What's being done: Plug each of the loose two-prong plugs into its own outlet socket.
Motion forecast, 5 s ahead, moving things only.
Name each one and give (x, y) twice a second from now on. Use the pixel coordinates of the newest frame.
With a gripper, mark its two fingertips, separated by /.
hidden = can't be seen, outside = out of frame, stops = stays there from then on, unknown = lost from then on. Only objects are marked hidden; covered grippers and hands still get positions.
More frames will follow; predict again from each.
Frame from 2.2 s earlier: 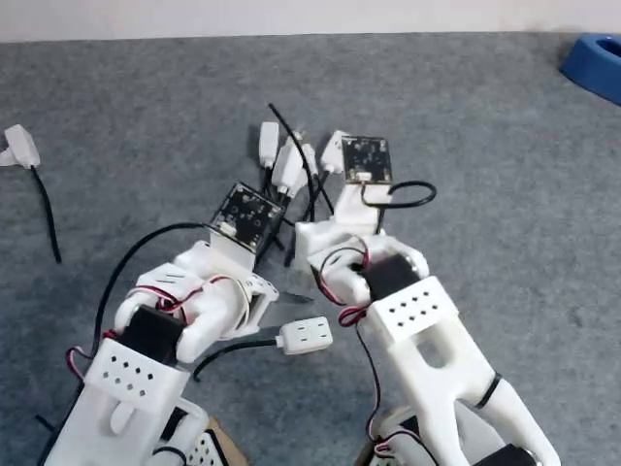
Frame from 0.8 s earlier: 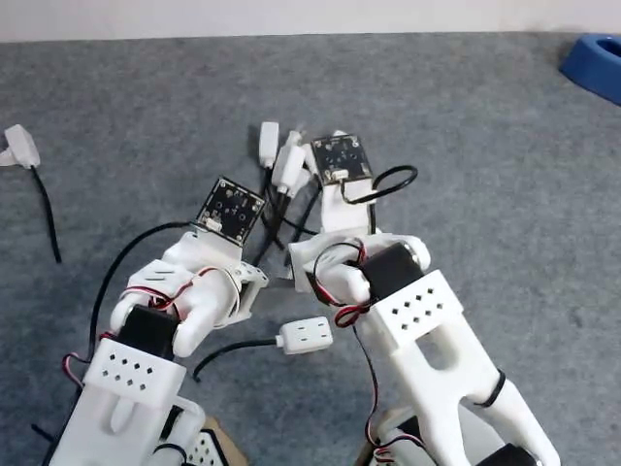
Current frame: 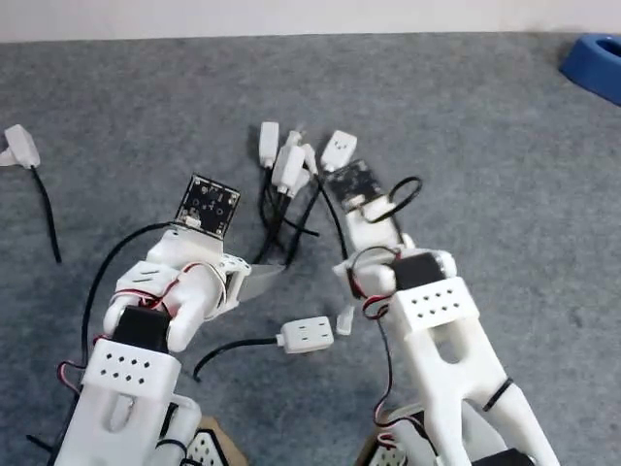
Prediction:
white two-prong plug with black cord: (350, 301) (382, 317) (408, 307) (415, 309) (414, 312) (413, 315) (420, 336) (426, 340) hidden hidden (335, 277)
right gripper: (350, 267)/(361, 261) (395, 293)/(406, 289) (440, 265)/(450, 262) (413, 317)/(418, 303) (404, 330)/(406, 312) (395, 343)/(394, 321) (386, 354)/(384, 330) (389, 356)/(388, 334) (360, 317)/(365, 302) (323, 268)/(334, 260) (312, 269)/(323, 259)

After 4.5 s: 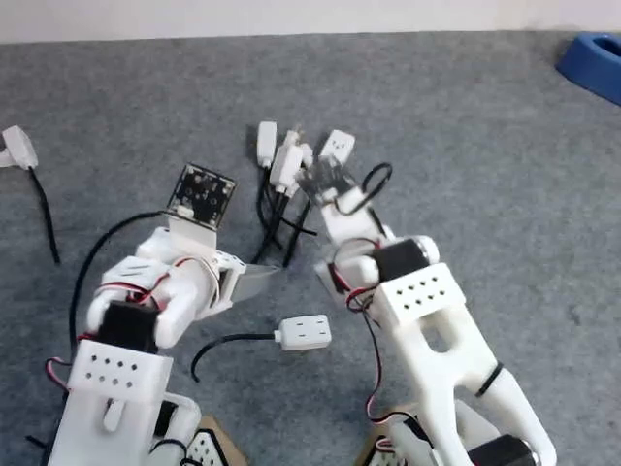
white two-prong plug with black cord: hidden (335, 277) (322, 281) hidden hidden hidden hidden (322, 339) (318, 344) (317, 348) hidden
white outlet socket with curved black cord: (280, 337) (280, 337) (280, 337) (280, 337) (280, 337) (279, 331) (276, 324) (275, 318) stops
left gripper: (279, 268)/(274, 272) (282, 271)/(275, 278) (296, 278)/(287, 288) (293, 284)/(284, 295) (290, 284)/(280, 295) (262, 266)/(254, 278) (228, 243)/(222, 256) (191, 222)/(189, 235) (172, 215)/(171, 228) (172, 215)/(171, 227) (189, 223)/(187, 236)
right gripper: (323, 268)/(334, 260) (312, 269)/(323, 259) (295, 274)/(306, 264) (283, 292)/(294, 282) (282, 291)/(294, 281) (281, 307)/(289, 294) (278, 330)/(283, 313) (272, 348)/(274, 327) (272, 352)/(275, 331) (279, 356)/(281, 337) (288, 331)/(292, 314)

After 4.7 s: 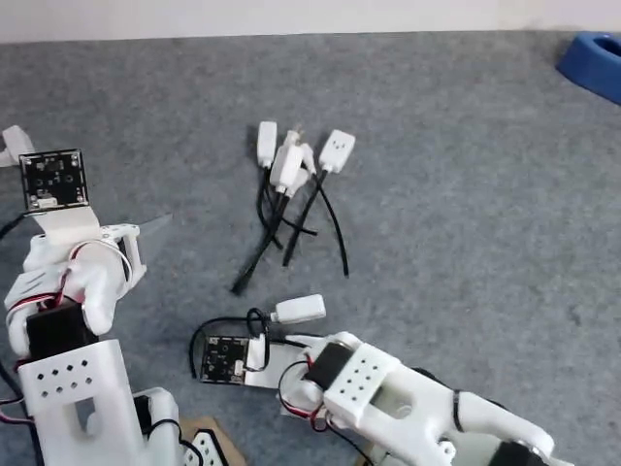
white two-prong plug with black cord: (315, 349) hidden hidden hidden hidden hidden hidden (335, 325) (335, 314) (323, 275) hidden
left gripper: (172, 215)/(171, 227) (201, 229)/(198, 242) (229, 244)/(224, 256) (258, 259)/(251, 271) (273, 268)/(262, 282) (288, 277)/(272, 294) (303, 286)/(282, 305) (294, 277)/(276, 299) (268, 252)/(254, 277) (248, 237)/(237, 263) (228, 226)/(220, 251)
right gripper: (279, 357)/(281, 338) (294, 313)/(299, 297) (309, 269)/(316, 257) (323, 225)/(334, 217) (310, 247)/(321, 238) (296, 268)/(307, 259) (282, 289)/(294, 280) (283, 288)/(295, 278) (282, 268)/(293, 258) (273, 245)/(282, 235) (287, 266)/(292, 255)

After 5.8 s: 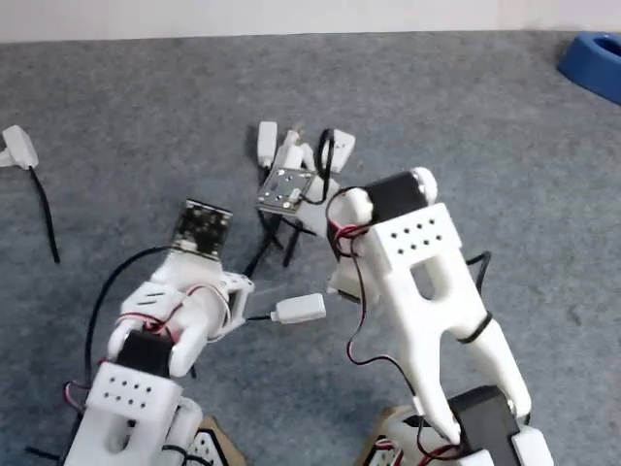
white two-prong plug with black cord: hidden hidden hidden (357, 313) (357, 313) (372, 323) (401, 342) (389, 334) (367, 304) (354, 296) hidden
white outlet socket with curved black cord: (275, 318) (275, 318) (275, 318) (277, 320) (283, 329) (289, 339) stops
left gripper: (287, 285)/(271, 299) (289, 302)/(277, 312) (290, 298)/(282, 312) (295, 298)/(287, 314) (301, 320)/(293, 333) (295, 328)/(288, 337) (261, 278)/(256, 286) (192, 243)/(191, 253) (169, 264)/(170, 274) (177, 264)/(178, 274) (211, 259)/(210, 268)
right gripper: (337, 287)/(341, 276) (336, 293)/(340, 281) (334, 304)/(338, 292) (333, 311)/(337, 299) (333, 311)/(337, 299) (342, 325)/(344, 313) (356, 353)/(357, 339) (349, 347)/(349, 334) (333, 318)/(332, 305) (324, 307)/(323, 294) (295, 280)/(298, 268)

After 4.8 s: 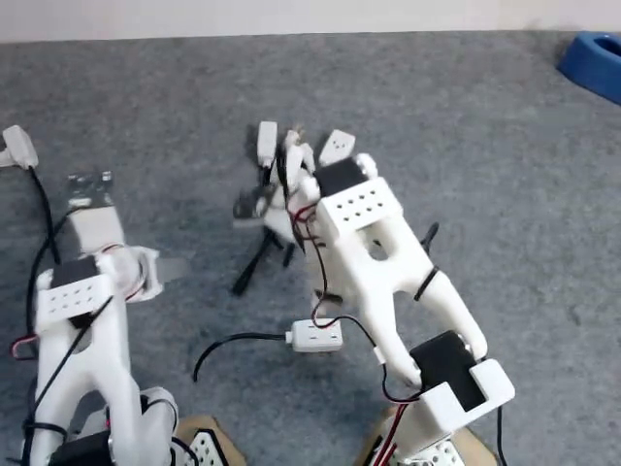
white two-prong plug with black cord: hidden (296, 257) (290, 298) (305, 293) hidden hidden hidden (318, 264) stops
left gripper: (187, 264)/(188, 274) (245, 250)/(242, 260) (250, 241)/(244, 253) (246, 220)/(241, 235) (266, 247)/(259, 258) (261, 251)/(255, 260) (248, 245)/(244, 254) (235, 239)/(233, 248) (274, 292)/(270, 301) (250, 308)/(245, 317) (230, 278)/(228, 288)
right gripper: (320, 295)/(320, 282) (258, 256)/(266, 246) (268, 277)/(276, 267) (284, 279)/(292, 270) (282, 283)/(294, 268) (309, 276)/(322, 257) (344, 265)/(356, 244) (379, 254)/(391, 230) (390, 260)/(396, 234) (342, 277)/(349, 252) (301, 251)/(302, 226)

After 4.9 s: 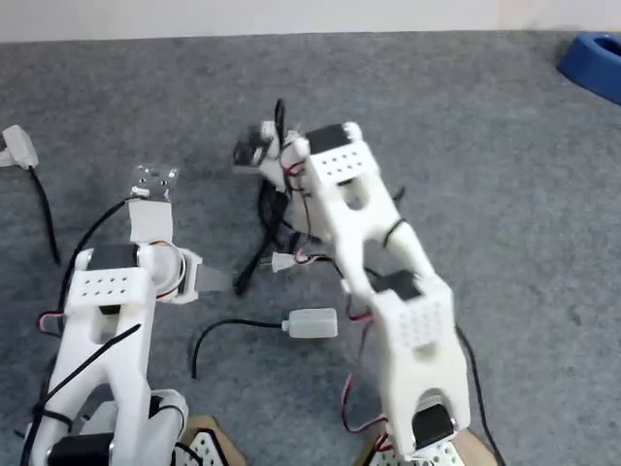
white two-prong plug with black cord: (318, 264) (318, 264) (318, 264) (314, 266) (310, 268) (311, 269) (317, 267) (321, 264) (313, 263) (299, 264) (385, 317)
left gripper: (231, 278)/(229, 287) (225, 280)/(223, 289) (227, 282)/(225, 291) (226, 278)/(223, 288) (222, 275)/(220, 285) (223, 275)/(221, 285) (227, 275)/(225, 286) (229, 276)/(227, 286) (231, 270)/(228, 281) (234, 261)/(230, 271) (286, 269)/(282, 280)
right gripper: (306, 247)/(307, 222) (284, 269)/(281, 242) (287, 274)/(282, 248) (288, 274)/(283, 252) (284, 275)/(279, 257) (288, 273)/(284, 257) (298, 269)/(295, 253) (304, 265)/(301, 249) (294, 258)/(295, 243) (278, 249)/(284, 236) (365, 304)/(376, 294)

